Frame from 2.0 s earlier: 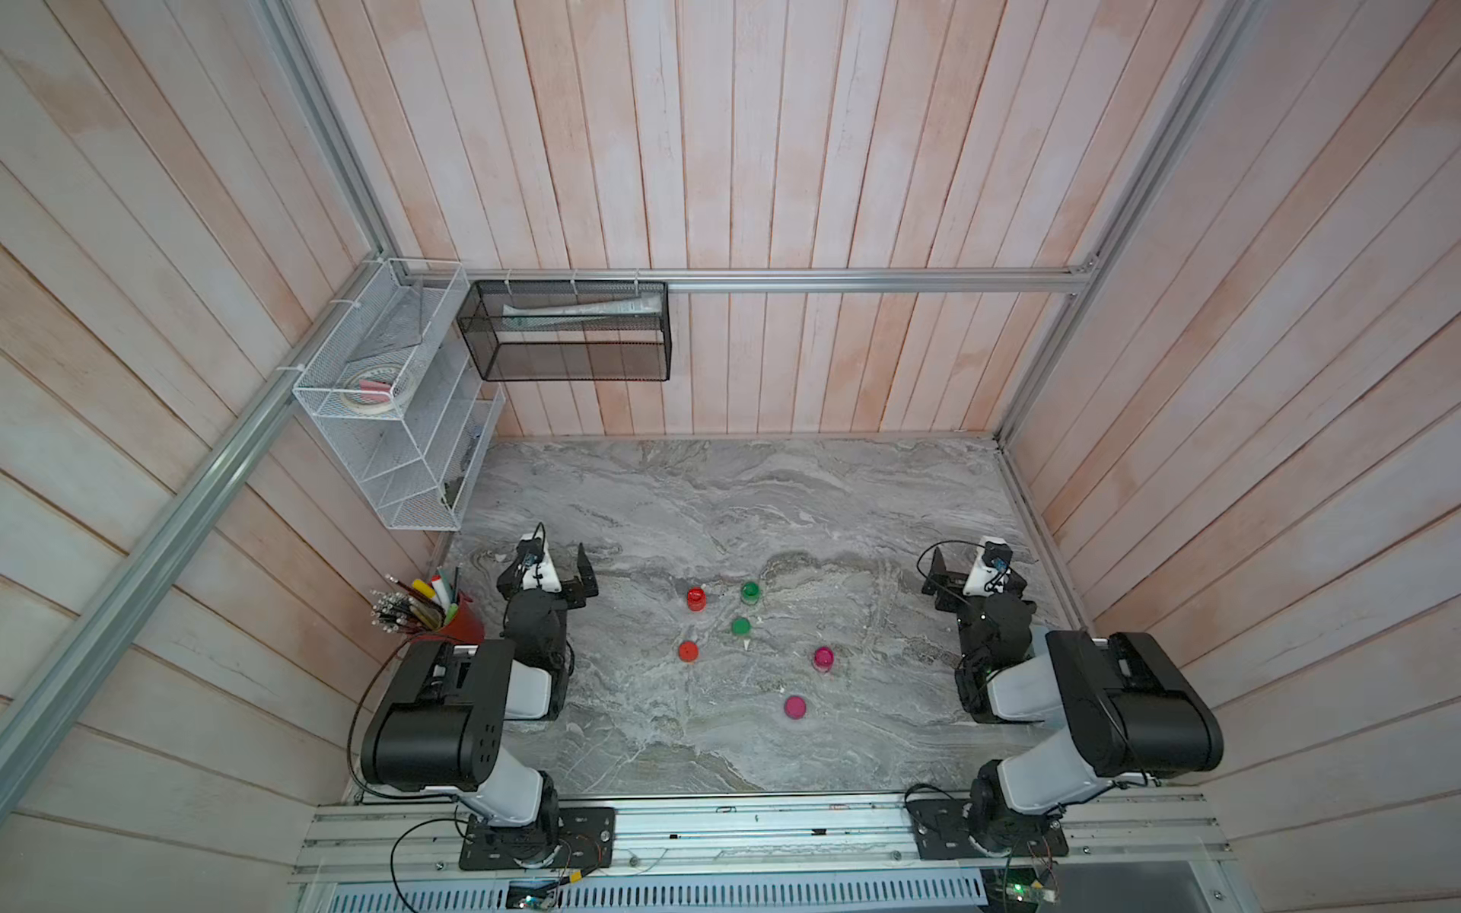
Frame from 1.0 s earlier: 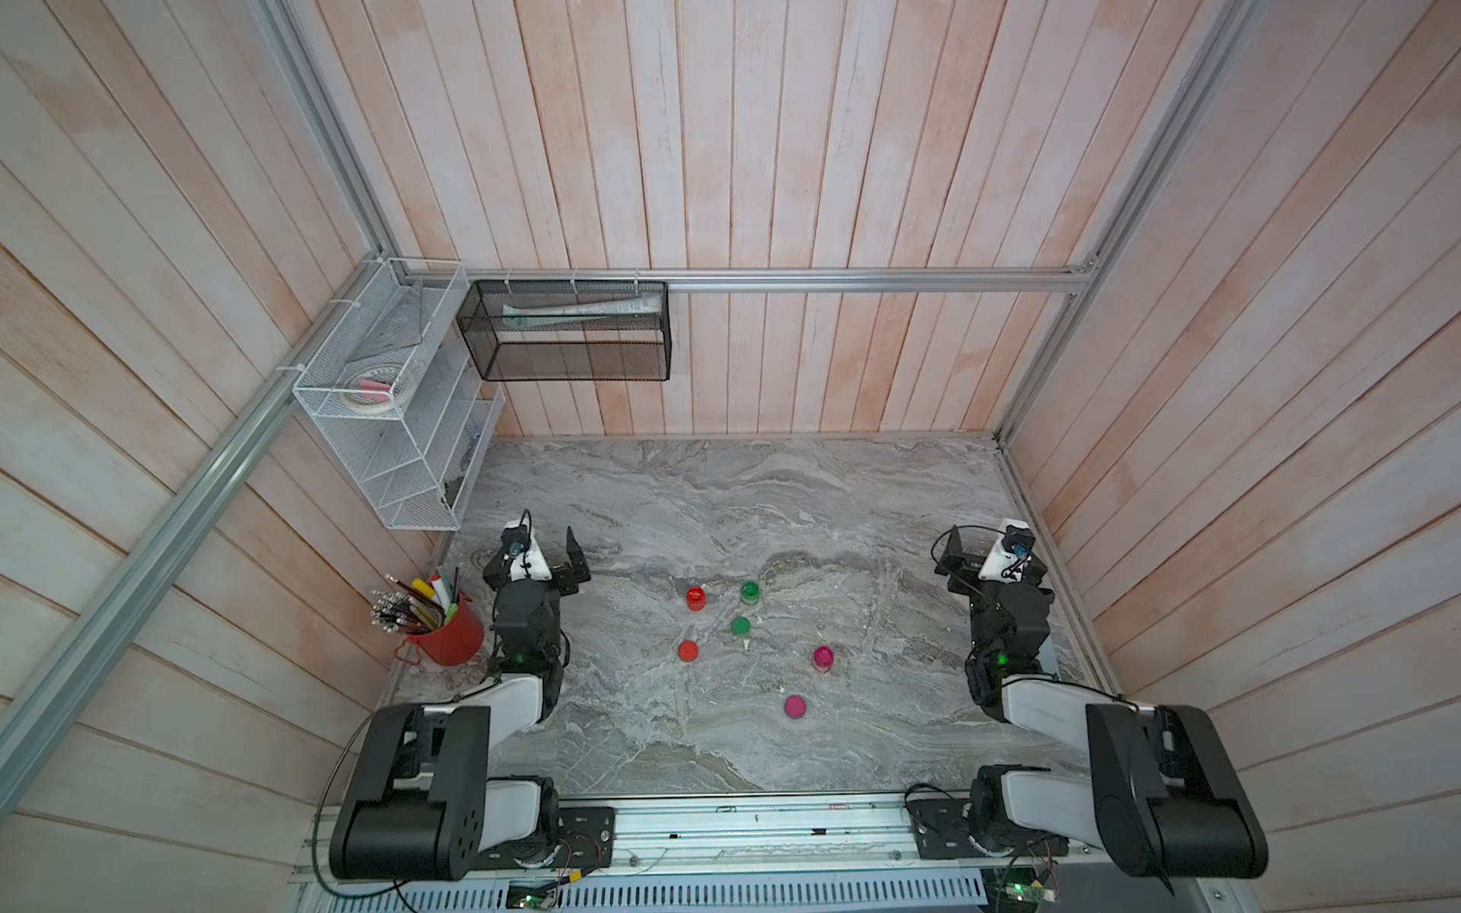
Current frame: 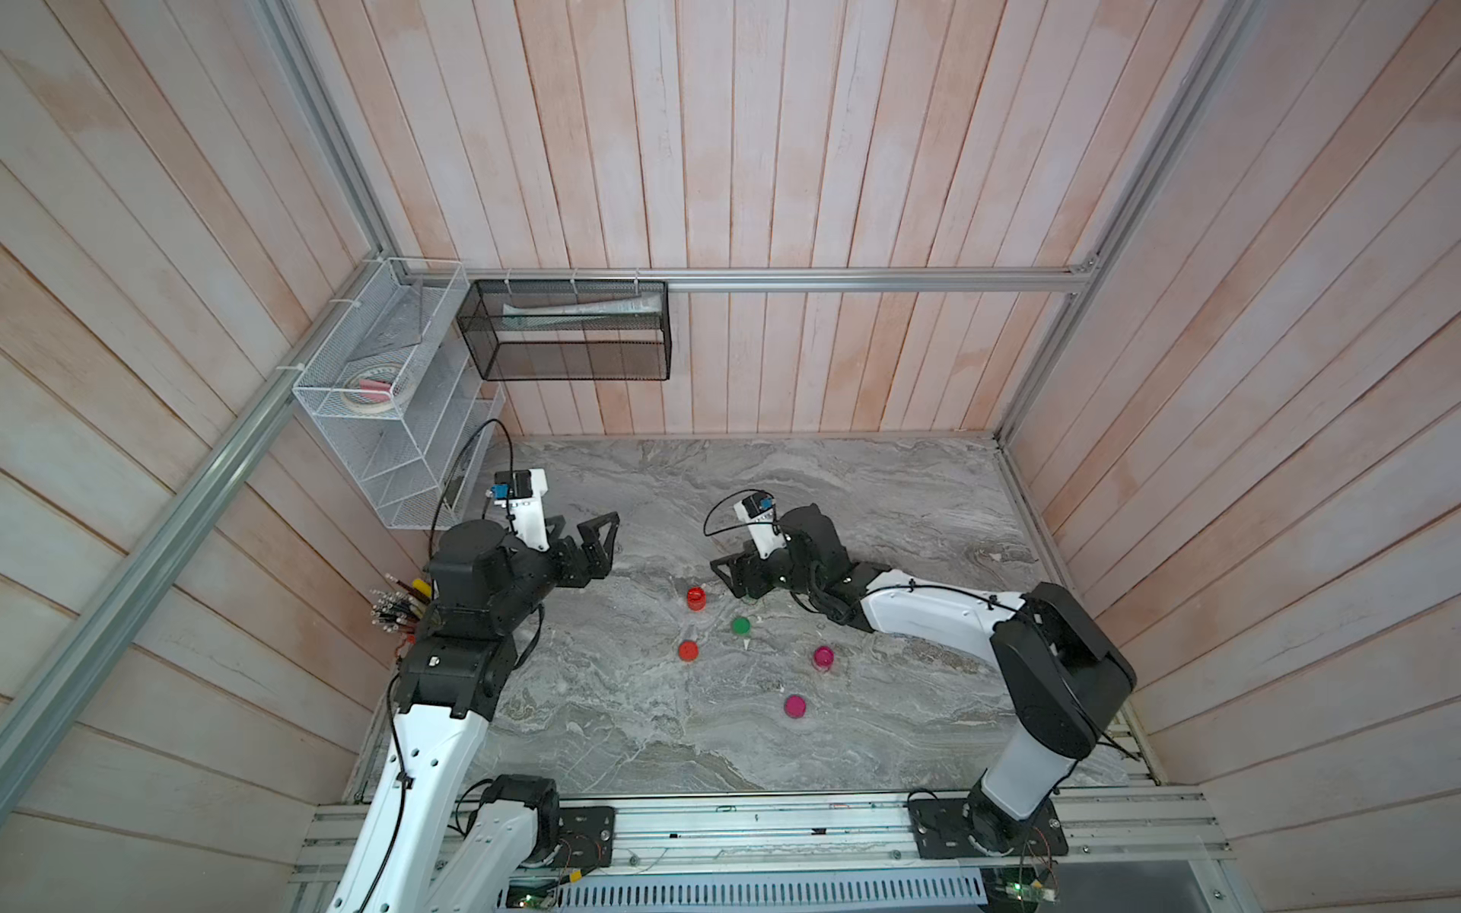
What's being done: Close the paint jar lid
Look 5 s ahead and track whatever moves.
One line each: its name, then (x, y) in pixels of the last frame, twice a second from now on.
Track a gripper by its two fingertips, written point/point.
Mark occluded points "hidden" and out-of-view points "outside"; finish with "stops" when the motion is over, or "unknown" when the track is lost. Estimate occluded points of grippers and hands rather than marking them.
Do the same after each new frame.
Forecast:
red paint jar: (696, 598) hidden hidden hidden hidden hidden hidden (712, 532) (681, 532) (661, 535) (650, 539)
robot's left gripper: (564, 520)/(616, 519) (555, 523)/(609, 524) (549, 524)/(605, 525) (547, 524)/(603, 524) (547, 524)/(603, 524) (547, 523)/(603, 524) (556, 525)/(614, 541) (606, 539)/(642, 568) (628, 541)/(658, 570) stops
robot's right gripper: (715, 564)/(746, 546) (683, 585)/(712, 569) (682, 594)/(705, 581) (684, 599)/(704, 587) (684, 598)/(701, 588) (690, 596)/(703, 588) (716, 549)/(729, 542) (707, 530)/(718, 522) (673, 530)/(682, 520) (647, 540)/(656, 529) (641, 536)/(650, 525)

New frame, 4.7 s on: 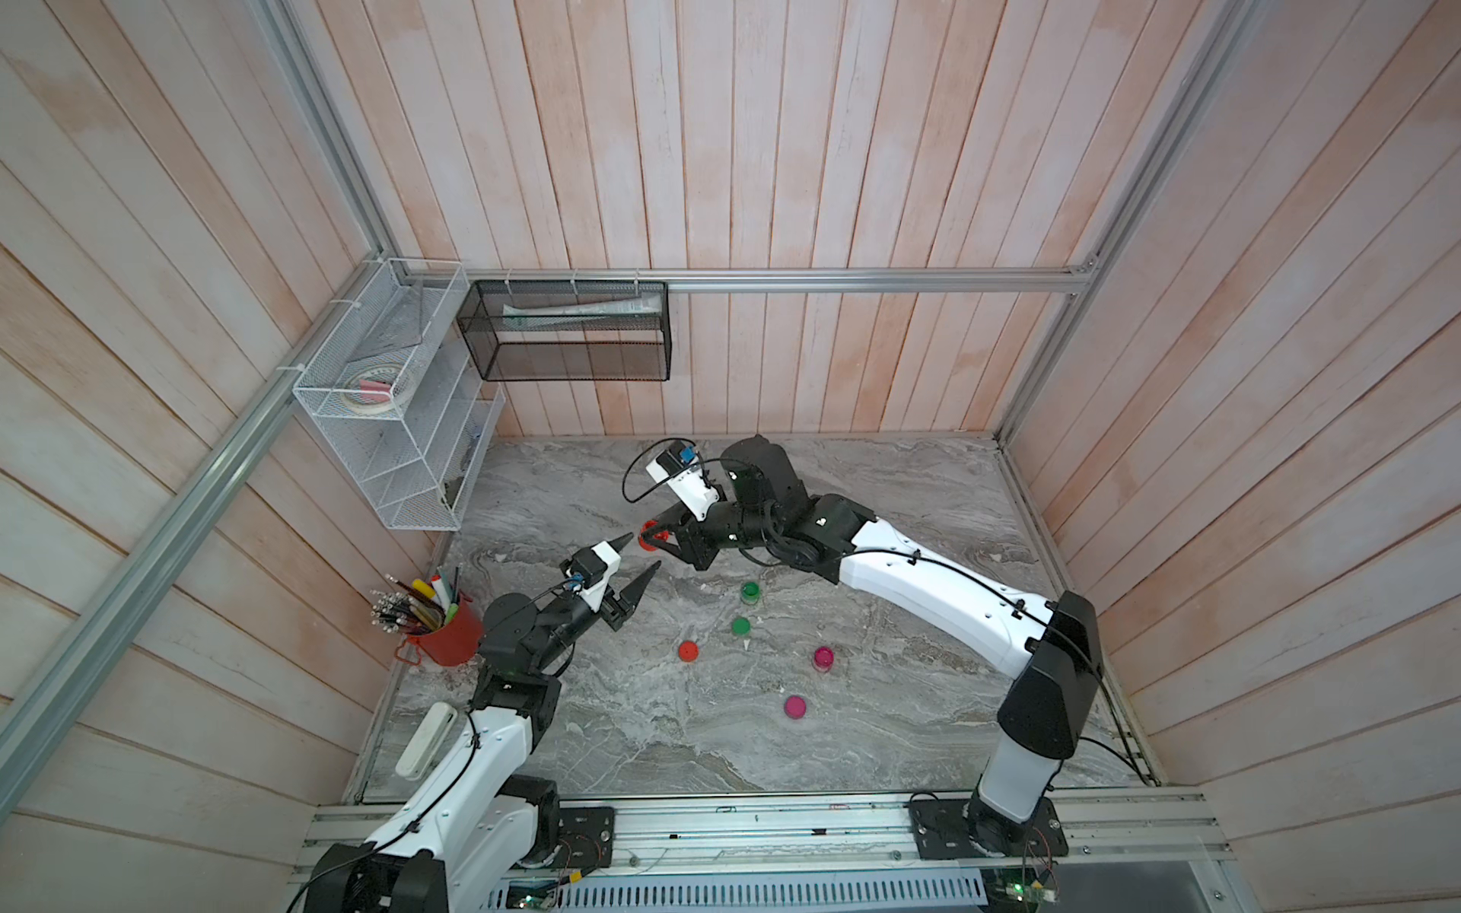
red paint jar: (653, 536) (648, 541) (643, 545) (642, 546) (642, 546) (642, 546) (642, 547) (639, 556) (630, 577) (621, 584) (607, 577)
robot's left gripper: (632, 535)/(658, 562) (633, 536)/(657, 561) (634, 533)/(653, 552) (636, 537)/(653, 554) (633, 535)/(653, 553) (637, 537)/(652, 551) (639, 540)/(654, 554) (639, 542)/(653, 557) (629, 566)/(644, 584) (621, 572)/(638, 588) (607, 565)/(625, 580)
robot's right gripper: (644, 537)/(653, 526) (637, 542)/(646, 531) (633, 543)/(642, 532) (632, 545)/(641, 533) (630, 546)/(638, 535) (630, 546)/(639, 535) (631, 546)/(653, 519) (731, 519)/(759, 499) (708, 608)/(732, 586) (687, 629)/(704, 613) (666, 634)/(681, 620)

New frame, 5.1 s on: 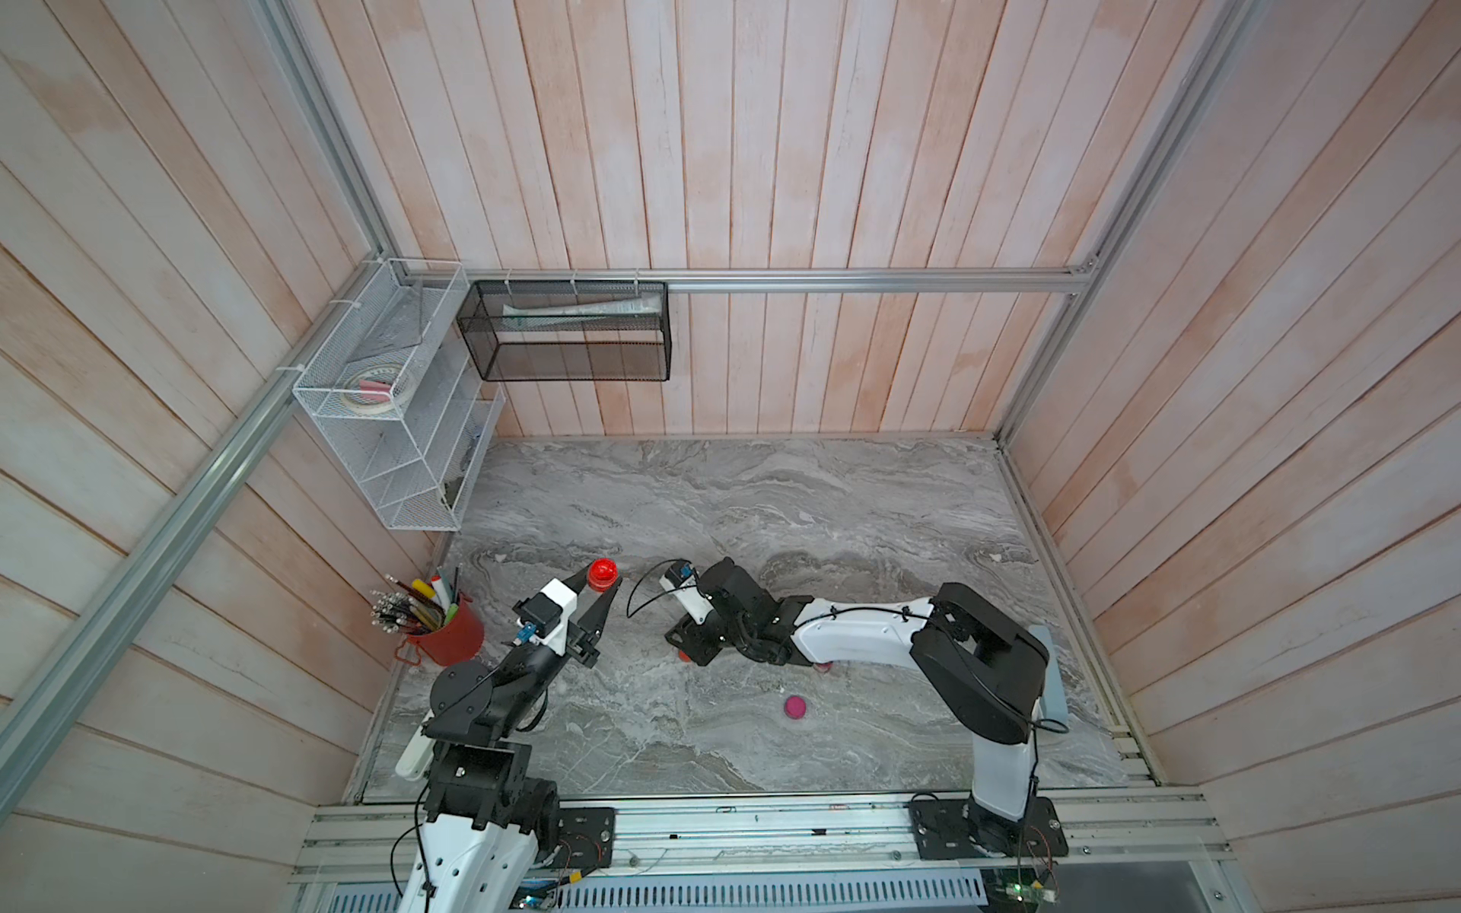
red paint jar: (603, 575) (596, 574) (591, 573) (591, 573) (591, 573) (595, 569) (605, 561) (642, 555) (672, 555) (687, 559) (689, 561)
red jar lid: (687, 651) hidden hidden hidden hidden hidden hidden (740, 546) (732, 543) (715, 544) (699, 548)
robot's left gripper: (600, 562)/(619, 576) (587, 559)/(608, 571) (587, 559)/(608, 572) (588, 559)/(608, 572) (588, 560)/(608, 572) (588, 560)/(609, 572) (599, 555)/(618, 567) (646, 551)/(659, 565) (674, 550)/(685, 566) (687, 552)/(698, 569) (690, 552)/(700, 569)
robot's right gripper: (667, 637)/(680, 624) (673, 650)/(685, 639) (674, 650)/(687, 639) (676, 653)/(690, 640) (679, 658)/(694, 644) (682, 654)/(695, 642) (706, 596)/(720, 586) (739, 544)/(752, 534) (726, 551)/(736, 538) (709, 547)/(718, 533) (694, 553)/(703, 539)

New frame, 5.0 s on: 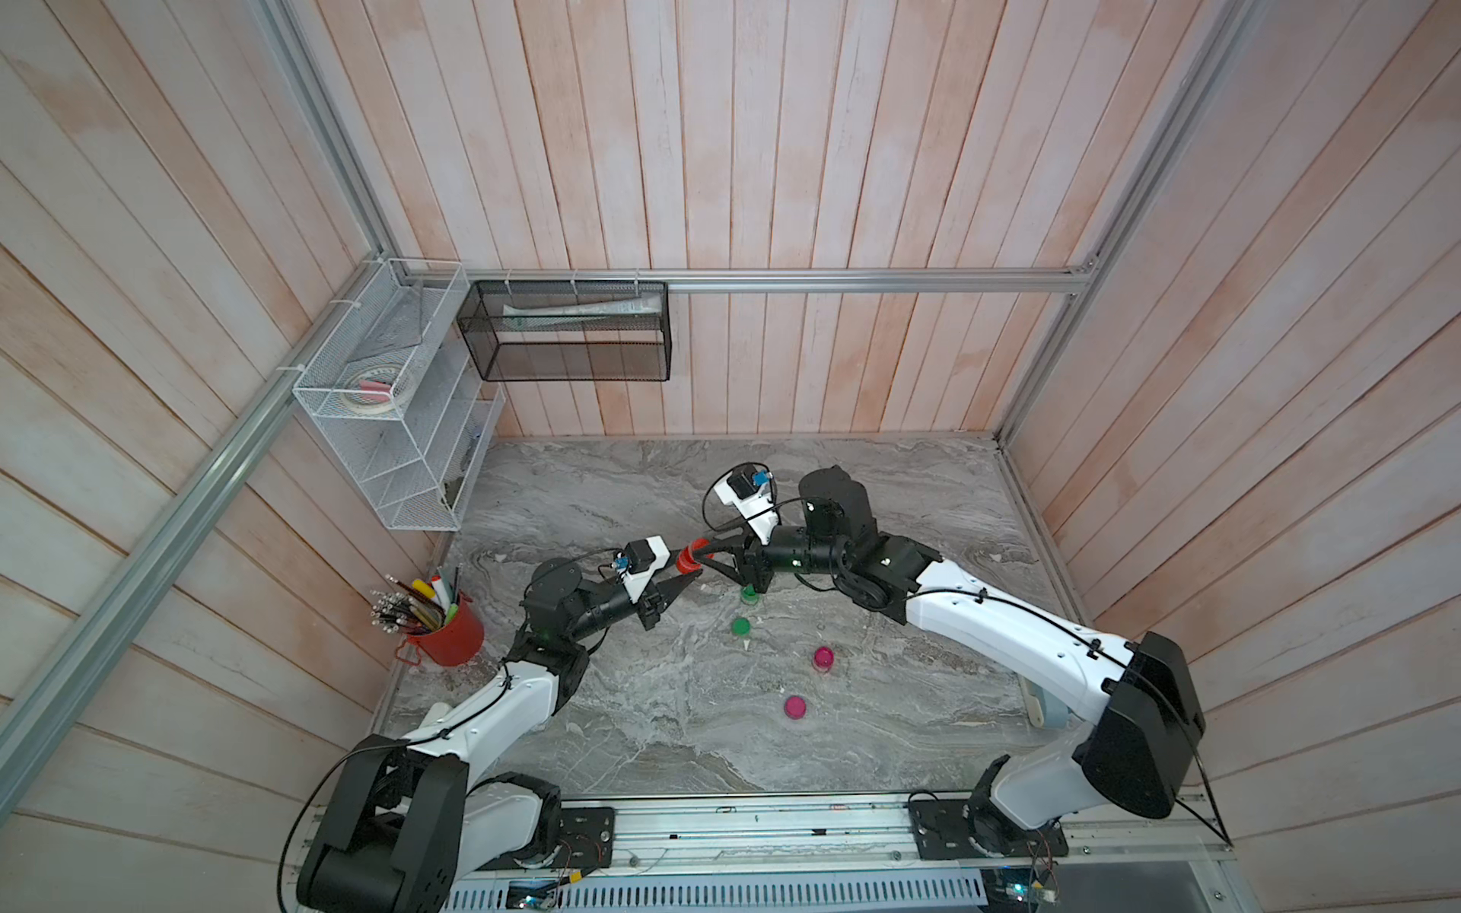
red paint jar: (689, 561) (688, 561) (687, 561) (686, 561) (682, 561) (675, 560) (665, 557) (658, 550) (655, 546) (652, 541) (649, 531)
red jar lid: (699, 548) (694, 549) (690, 551) (688, 552) (685, 551) (679, 549) (670, 545) (661, 542) (657, 539) (654, 535) (652, 525)
robot's left gripper: (690, 552)/(700, 569) (690, 552)/(700, 569) (688, 551)/(699, 568) (688, 552)/(698, 569) (684, 553)/(694, 570) (678, 553)/(690, 569) (665, 545)/(678, 559) (648, 539)/(663, 551) stops
robot's right gripper: (694, 553)/(703, 539) (688, 556)/(696, 542) (685, 555)/(695, 540) (683, 556)/(693, 541) (678, 560)/(686, 545) (675, 562)/(683, 547) (661, 551)/(671, 538) (647, 543)/(658, 533) (636, 538)/(649, 531) (635, 549)/(657, 540) (660, 567)/(690, 549)

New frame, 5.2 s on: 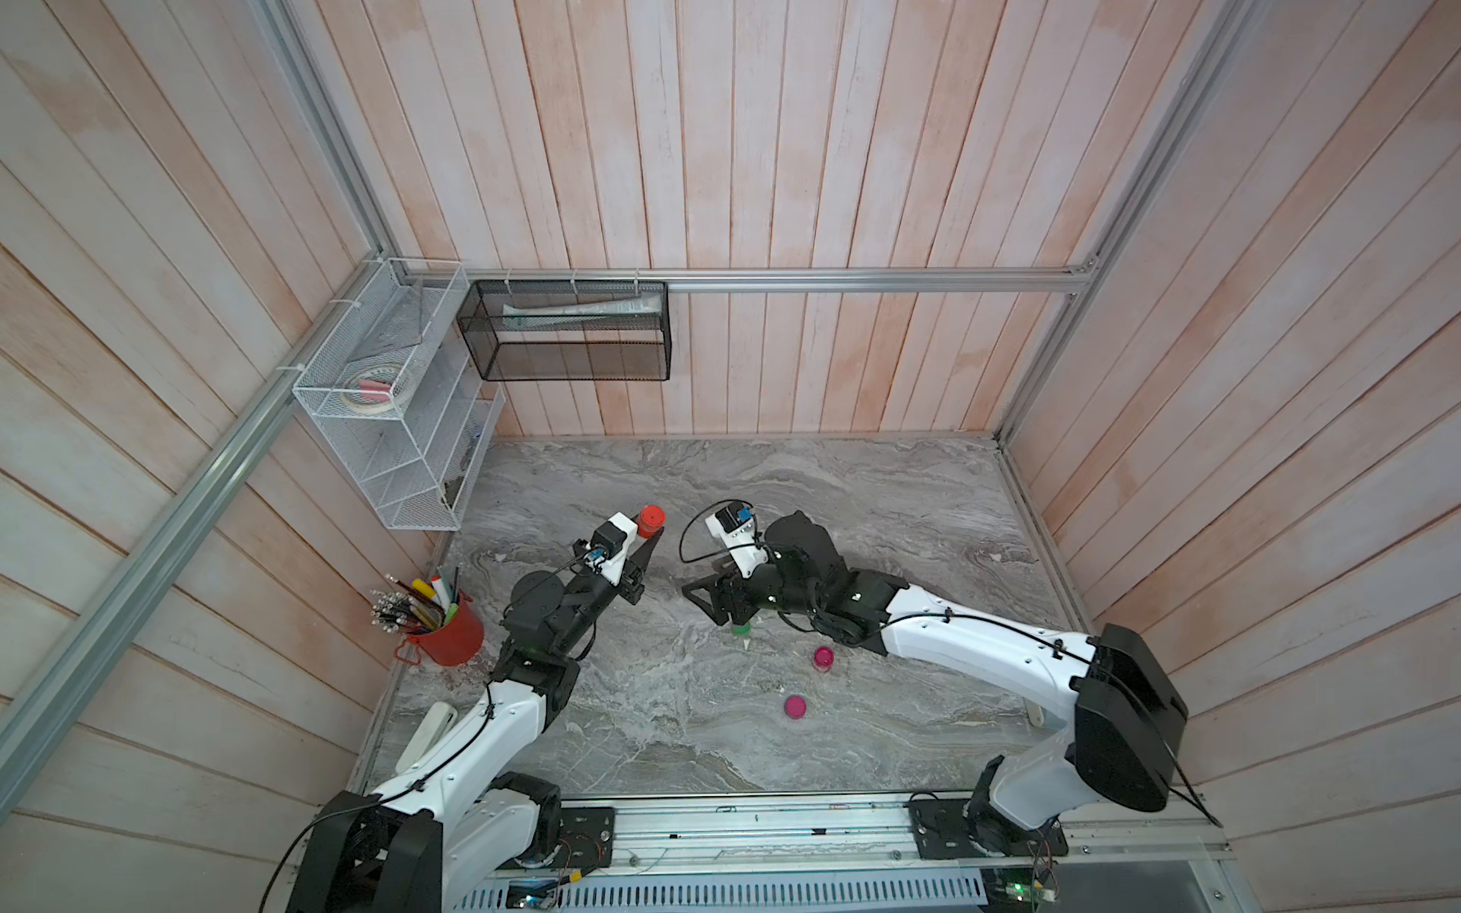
red paint jar: (648, 525) (685, 550) (688, 556) (689, 559) (689, 559) (689, 559) (689, 559) (686, 555) (674, 546) (655, 536) (646, 533)
red jar lid: (651, 518) (689, 546) (692, 551) (694, 555) (694, 555) (694, 555) (694, 555) (691, 549) (678, 539) (657, 530) (648, 527)
robot's left gripper: (643, 516)/(660, 528) (684, 544)/(695, 560) (691, 555)/(700, 572) (691, 555)/(700, 572) (691, 555)/(700, 572) (691, 555)/(700, 572) (691, 555)/(700, 572) (690, 554)/(699, 570) (675, 540)/(687, 556) (648, 532)/(663, 545) (633, 529)/(650, 540)
robot's right gripper: (683, 589)/(712, 566) (725, 539)/(747, 509) (704, 559)/(719, 525) (690, 566)/(702, 536) (688, 566)/(699, 539) (688, 565)/(698, 542) (686, 565)/(695, 543) (684, 563)/(693, 544) (670, 550)/(680, 533) (647, 539)/(660, 525) (632, 532)/(648, 522)

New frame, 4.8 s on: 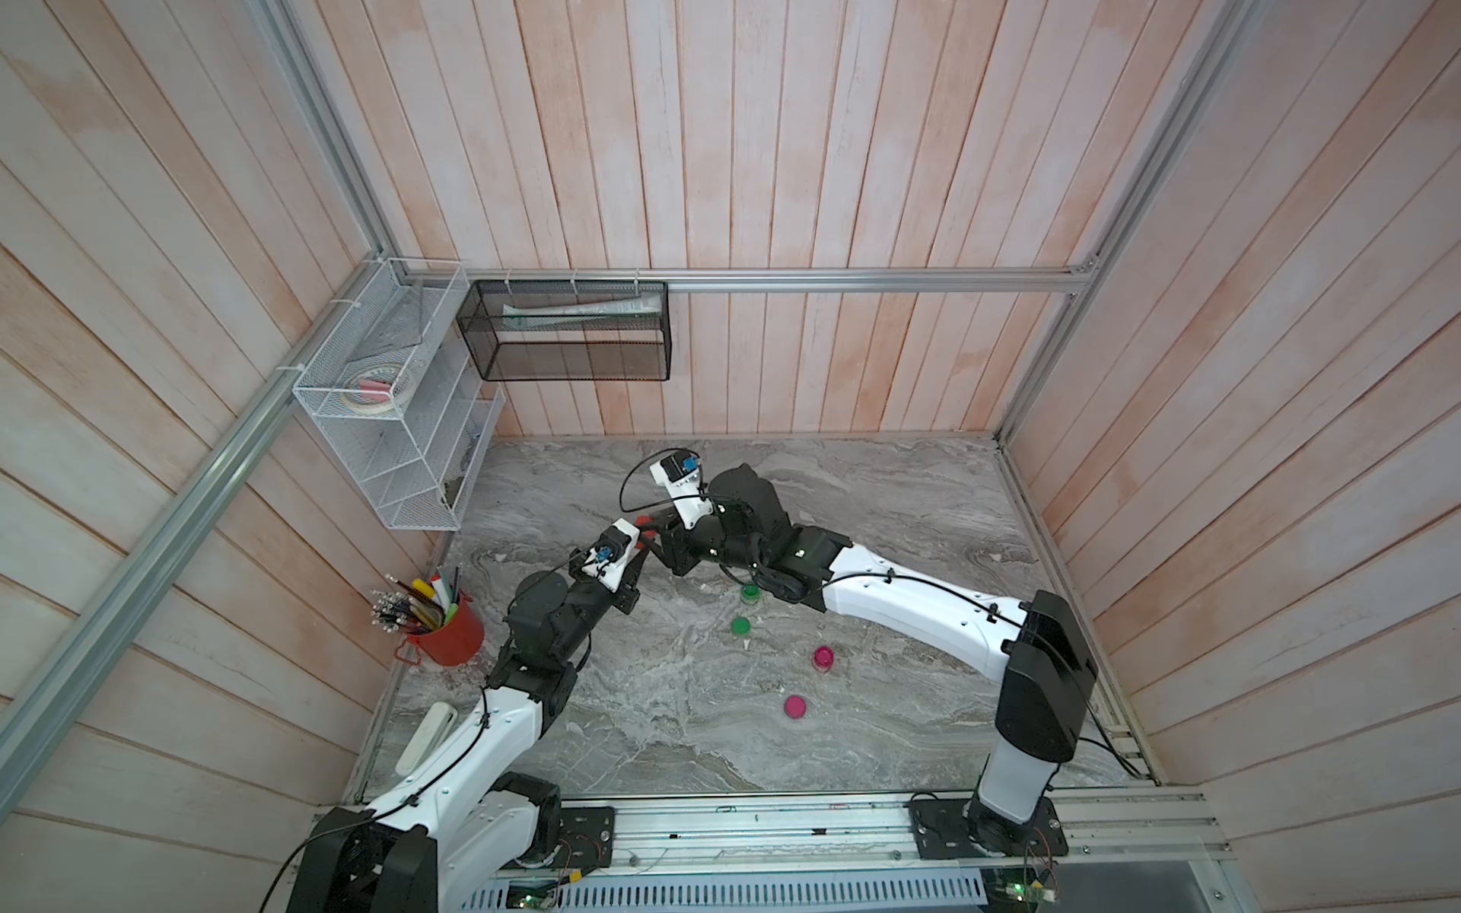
red paint jar: (646, 534) (646, 532) (651, 534) (676, 554) (693, 568) (694, 571) (690, 566) (686, 561) (664, 542) (649, 531) (652, 530)
red jar lid: (648, 527) (648, 527) (653, 527) (680, 550) (697, 565) (699, 566) (695, 561) (691, 556) (667, 536) (651, 524) (654, 523)
robot's left gripper: (636, 529)/(652, 540) (636, 528)/(652, 539) (643, 528)/(659, 540) (677, 537)/(689, 553) (696, 562)/(704, 580) (697, 563)/(705, 582) (697, 563)/(705, 582) (696, 562)/(704, 580) (662, 535)/(675, 550) (628, 525)/(645, 535) (643, 527)/(659, 539)
robot's right gripper: (634, 533)/(648, 522) (632, 542)/(654, 528) (663, 573)/(692, 550) (723, 560)/(746, 529) (713, 577)/(723, 545) (700, 577)/(708, 548) (692, 576)/(699, 552) (690, 573)/(696, 553) (656, 544)/(668, 528) (626, 526)/(642, 516) (655, 560)/(684, 540)

